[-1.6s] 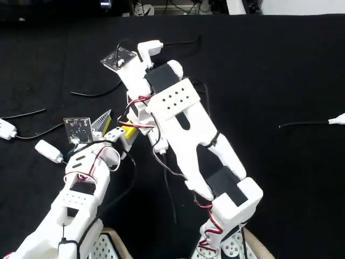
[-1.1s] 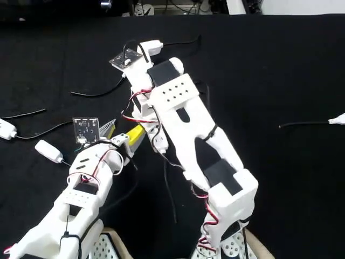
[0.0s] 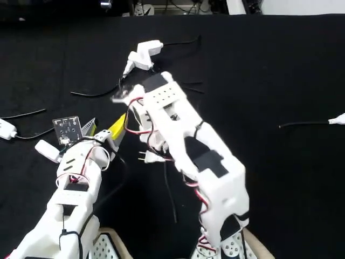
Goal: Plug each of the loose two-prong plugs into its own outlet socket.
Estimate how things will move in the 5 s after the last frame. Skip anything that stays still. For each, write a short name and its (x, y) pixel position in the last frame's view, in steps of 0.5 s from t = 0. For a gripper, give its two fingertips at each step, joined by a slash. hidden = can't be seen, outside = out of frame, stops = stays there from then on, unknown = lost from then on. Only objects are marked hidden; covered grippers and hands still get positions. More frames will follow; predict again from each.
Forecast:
white outlet socket with black cord: (158, 140) (153, 141) (150, 142) (150, 142) (150, 142) (150, 142) (150, 142) (151, 142) (151, 142) (150, 141) (148, 140)
white two-prong plug with black cord: (153, 157) (149, 154) (146, 154) (144, 156) (142, 158) (144, 160) (149, 161) (150, 164) (151, 166) (155, 159) (162, 150)
left gripper: (96, 118)/(127, 113) (92, 118)/(122, 111) (87, 119)/(117, 110) (73, 118)/(103, 108) (58, 117)/(88, 104) (50, 120)/(81, 105) (33, 132)/(64, 115) (28, 138)/(57, 119) (24, 141)/(53, 121) (24, 141)/(53, 121) (41, 136)/(71, 120)
right gripper: (153, 158)/(163, 149) (149, 157)/(158, 147) (145, 158)/(153, 146) (144, 160)/(150, 149) (142, 162)/(147, 152) (144, 165)/(149, 154) (148, 166)/(154, 156) (150, 169)/(155, 159) (151, 170)/(156, 161) (154, 163)/(160, 153) (160, 155)/(167, 146)

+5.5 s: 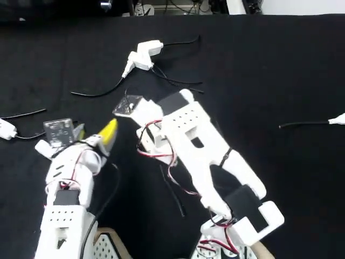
white two-prong plug with black cord: (166, 157) (160, 163) (156, 155) (156, 147) (156, 137) (148, 122) (144, 118) (141, 122) (136, 149) (135, 157) (135, 159)
left gripper: (84, 125)/(116, 119) (119, 125)/(146, 134) (123, 125)/(148, 136) (116, 124)/(144, 132) (98, 124)/(130, 123) (81, 128)/(112, 121) (84, 128)/(115, 122) (84, 128)/(115, 122) (84, 128)/(115, 122) (63, 135)/(94, 127) (36, 144)/(68, 132)
right gripper: (164, 161)/(171, 152) (158, 167)/(165, 158) (154, 158)/(161, 150) (153, 151)/(161, 143) (154, 141)/(161, 133) (146, 126)/(153, 118) (142, 121)/(150, 113) (138, 126)/(147, 118) (143, 126)/(155, 116) (139, 137)/(151, 126) (132, 151)/(145, 139)

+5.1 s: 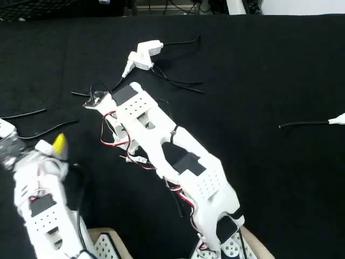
white two-prong plug with black cord: (135, 159) (128, 161) (126, 162) (129, 159) (132, 155) (136, 147) (162, 129) (167, 132) (168, 139) (168, 145) (168, 142)
left gripper: (31, 146)/(63, 133) (4, 178)/(24, 160) (0, 185)/(18, 168) (0, 185)/(20, 169) (0, 185)/(20, 169) (0, 185)/(19, 169) (4, 182)/(27, 171) (41, 158)/(66, 154) (87, 127)/(113, 134) (123, 104)/(150, 118) (122, 108)/(152, 121)
right gripper: (131, 154)/(143, 142) (124, 162)/(133, 151) (124, 166)/(131, 156) (127, 163)/(134, 154) (130, 160)/(136, 150) (134, 152)/(141, 142) (158, 131)/(168, 125) (164, 134)/(173, 128) (165, 142)/(173, 135) (166, 148)/(173, 140) (165, 145)/(173, 138)

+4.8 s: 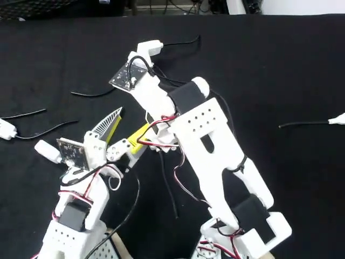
white two-prong plug with black cord: (169, 145) (167, 139) (168, 137) (176, 132) (169, 133) (165, 124) (161, 122) (156, 121) (151, 119) (150, 115) (149, 113)
left gripper: (122, 108)/(151, 122) (122, 107)/(153, 119) (125, 127)/(157, 132) (111, 112)/(143, 111) (127, 114)/(155, 122) (126, 114)/(157, 122) (108, 116)/(139, 118) (90, 119)/(120, 114) (72, 121)/(102, 110) stops
right gripper: (166, 148)/(174, 140) (164, 142)/(172, 134) (165, 140)/(172, 132) (173, 135)/(182, 128) (167, 136)/(174, 128) (163, 127)/(170, 120) (158, 124)/(166, 120) (152, 120)/(162, 119) (147, 117)/(157, 119) (147, 116)/(156, 113) (147, 117)/(154, 108)

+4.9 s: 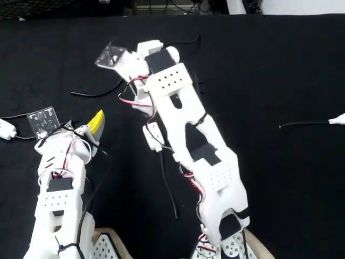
white two-prong plug with black cord: (149, 112) (150, 117) (152, 122) (154, 126) (158, 127) (160, 128) (162, 128) (169, 125) (166, 126) (172, 126) (173, 128)
left gripper: (72, 121)/(102, 110) (66, 124)/(96, 112) (60, 128)/(90, 114) (56, 129)/(86, 115) (57, 129)/(87, 115) (60, 128)/(90, 115) (62, 128)/(92, 115) (72, 128)/(103, 117) (91, 131)/(124, 128) (103, 132)/(133, 131) (116, 132)/(145, 134)
right gripper: (147, 115)/(154, 107) (149, 121)/(155, 112) (151, 127)/(155, 117) (154, 131)/(157, 120) (158, 132)/(160, 122) (161, 133)/(162, 123) (163, 132)/(164, 122) (170, 129)/(171, 119) (167, 131)/(168, 121) (173, 131)/(174, 121) (175, 133)/(176, 123)

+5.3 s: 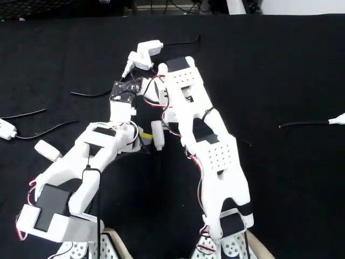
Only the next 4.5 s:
white two-prong plug with black cord: (174, 127) (178, 126) (180, 123) (177, 115) (174, 121) (178, 126) (185, 129) (192, 133) (189, 134) (182, 133)
left gripper: (124, 133)/(153, 137) (123, 133)/(151, 138) (120, 133)/(148, 137) (110, 132)/(138, 134) (117, 131)/(145, 133) (120, 129)/(149, 132) (121, 130)/(150, 133) (125, 133)/(153, 139) (123, 129)/(151, 134) (123, 124)/(149, 130)
right gripper: (175, 132)/(176, 122) (179, 131)/(180, 121) (181, 128)/(182, 118) (178, 120)/(179, 110) (175, 126)/(176, 116) (178, 131)/(180, 121) (186, 134)/(187, 124) (192, 138)/(192, 128) (190, 139)/(188, 129) (184, 137)/(181, 127)

